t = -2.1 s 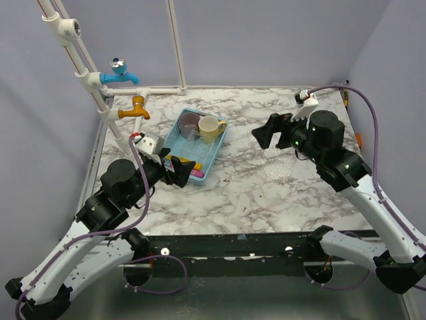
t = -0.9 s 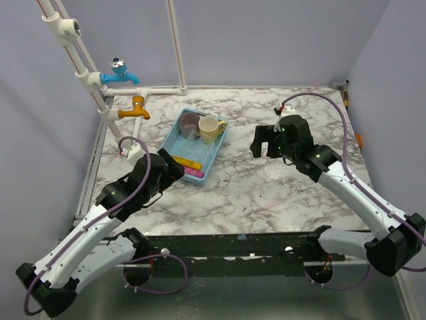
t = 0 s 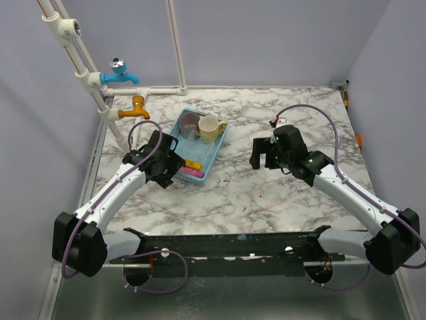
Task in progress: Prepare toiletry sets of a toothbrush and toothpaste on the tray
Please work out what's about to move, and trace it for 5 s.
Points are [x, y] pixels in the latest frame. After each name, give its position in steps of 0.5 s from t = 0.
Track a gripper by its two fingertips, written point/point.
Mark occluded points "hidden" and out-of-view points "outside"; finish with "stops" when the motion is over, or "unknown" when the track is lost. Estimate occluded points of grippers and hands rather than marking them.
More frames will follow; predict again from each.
blue plastic basket: [194, 145] [194, 145] [195, 145] [197, 145] [204, 144] [212, 140] [215, 138] stops
yellow mug: [210, 128] [210, 128] [211, 128] [213, 129] [221, 131] [233, 132] [238, 133] stops
mauve mug: [190, 125] [190, 125] [192, 124] [194, 124] [203, 123] [219, 120] [227, 119] stops
yellow toothpaste tube: [184, 162] [184, 162] [185, 161] [185, 161] [188, 157] [194, 149] [198, 144] stops
pink toothpaste tube: [190, 171] [190, 171] [190, 171] [190, 171] [191, 168] [193, 158] [194, 152] [193, 150] [192, 149] hidden [192, 149]
robot's left gripper: [173, 179]/[183, 166] [173, 175]/[181, 166] [178, 174]/[180, 171] [177, 173]/[180, 170] [178, 169]/[180, 167] [181, 155]/[184, 154] [182, 147]/[184, 146] [176, 144]/[187, 143] [185, 145]/[197, 145] [183, 159]/[198, 163] [182, 167]/[202, 175]
robot's right gripper: [251, 160]/[273, 158] [250, 161]/[271, 159] [249, 162]/[271, 160] [254, 162]/[277, 161] [255, 161]/[278, 161] [255, 161]/[278, 161] [254, 161]/[277, 161] [256, 160]/[278, 160] [266, 147]/[289, 151] [269, 149]/[291, 154] [266, 155]/[285, 160]

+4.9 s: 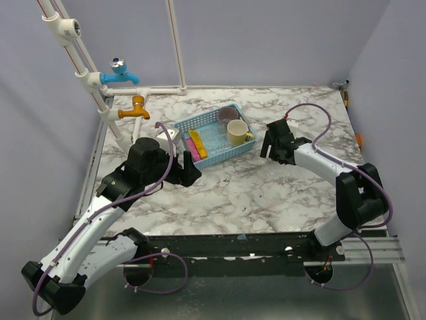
clear textured oval tray: [270, 151] [270, 151] [271, 152] [274, 154] [275, 155] [276, 155] [276, 155] [276, 155] [277, 158] [280, 165] [283, 170]
robot's left gripper: [183, 167]/[201, 173] [181, 168]/[201, 176] [181, 168]/[201, 177] [180, 168]/[200, 176] [179, 169]/[199, 178] [176, 168]/[197, 177] [173, 167]/[194, 176] stops
robot's right gripper: [267, 154]/[287, 159] [263, 154]/[283, 160] [265, 157]/[284, 163] [268, 161]/[287, 167] [277, 169]/[297, 175] [270, 146]/[290, 154] [267, 139]/[286, 147] [265, 143]/[283, 151] [265, 149]/[284, 156] [268, 155]/[287, 162] [276, 165]/[296, 172]

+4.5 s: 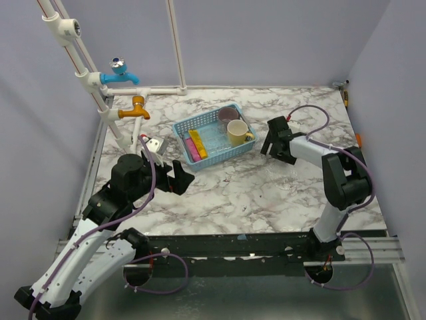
clear textured oval tray: [280, 165] [283, 169] [285, 174] [287, 177] [287, 177] [286, 178] [283, 180] [279, 186] [273, 193] stops
robot's right gripper: [268, 155]/[287, 161] [275, 164]/[295, 171] [278, 161]/[298, 169] [274, 140]/[293, 148] [275, 142]/[290, 150] [272, 143]/[287, 150] [269, 146]/[284, 152] [257, 156]/[273, 161] [241, 169]/[258, 171] [247, 174]/[265, 176] [267, 181]/[287, 185]

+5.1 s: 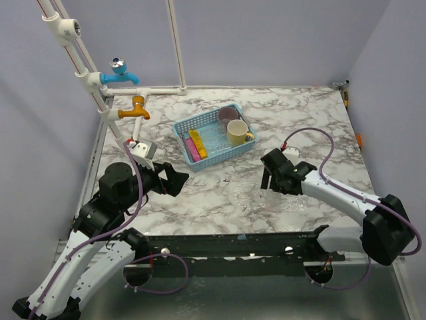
clear textured oval tray: [272, 196] [271, 196] [269, 196] [262, 196] [246, 196] [240, 196] stops
robot's right gripper: [267, 185]/[287, 189] [263, 194]/[282, 197] [257, 195]/[276, 198] [247, 196]/[266, 197] [232, 196]/[251, 197] [224, 188]/[243, 190] [229, 153]/[248, 154] [247, 123]/[262, 125] [244, 116]/[255, 119] [241, 119]/[252, 120] [243, 121]/[252, 122]

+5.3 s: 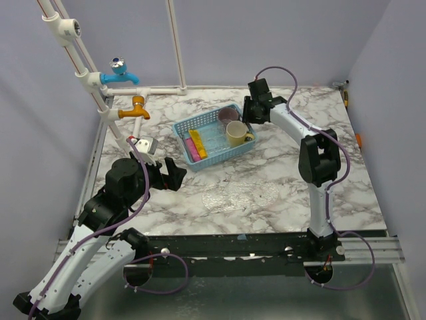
blue plastic basket: [214, 136] [214, 135] [219, 136] [229, 138] [240, 139] stops
yellow mug: [237, 133] [235, 134] [239, 138] [249, 142] [260, 143] stops
mauve mug: [228, 119] [230, 119] [238, 122] [249, 125] [259, 126] [261, 125] [262, 125] hidden hidden hidden hidden
yellow toothpaste tube: [198, 143] [197, 140] [202, 137] [212, 139] [221, 141] stops
pink toothpaste tube: [192, 149] [191, 145] [195, 141] [205, 143] [215, 145] stops
robot's right gripper: [243, 122]/[251, 123] [245, 127]/[248, 128] [253, 135]/[255, 135] [265, 141]/[267, 141] [276, 138]/[278, 138] [276, 136]/[281, 136] [277, 125]/[286, 126] [268, 122]/[277, 123] [254, 131]/[264, 131] [250, 142]/[259, 140] [251, 144]/[258, 143]

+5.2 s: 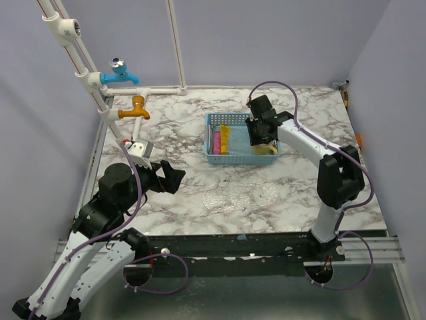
yellow mug: [262, 143] [263, 143] [266, 143] [269, 146] [273, 171] [272, 183] stops
robot's right gripper: [252, 144]/[256, 143] [254, 142]/[255, 142] [258, 137]/[259, 137] [259, 140]/[259, 140] [263, 169]/[264, 169] [264, 181]/[264, 180] [261, 180]/[262, 180] [261, 182]/[261, 182] [258, 182]/[266, 179] [256, 154]/[267, 150] [250, 134]/[261, 131]

